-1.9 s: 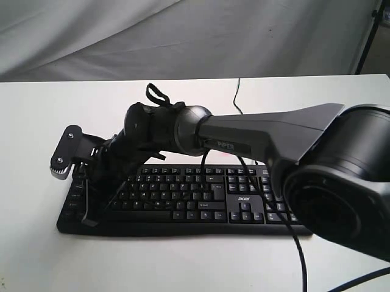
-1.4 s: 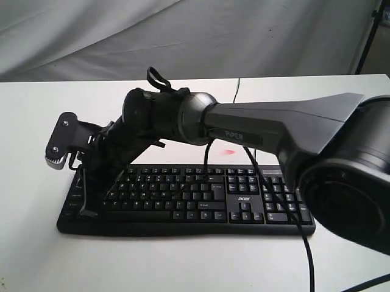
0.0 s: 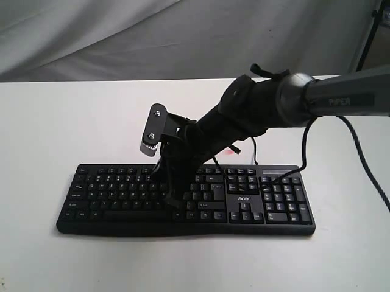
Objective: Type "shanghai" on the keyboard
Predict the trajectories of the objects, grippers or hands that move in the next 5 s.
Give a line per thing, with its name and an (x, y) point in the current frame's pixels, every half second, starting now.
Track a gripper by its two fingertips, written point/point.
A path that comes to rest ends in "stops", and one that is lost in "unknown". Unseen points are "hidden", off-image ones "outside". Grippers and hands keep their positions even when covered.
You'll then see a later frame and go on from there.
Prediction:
black robot gripper: (151, 176)/(152, 178) (153, 174)/(155, 175) (155, 181)/(156, 182) (154, 184)/(156, 185) (153, 181)/(155, 182) (151, 174)/(153, 175) (147, 163)/(149, 164) (138, 136)/(140, 138) (126, 49)/(128, 52) outside outside

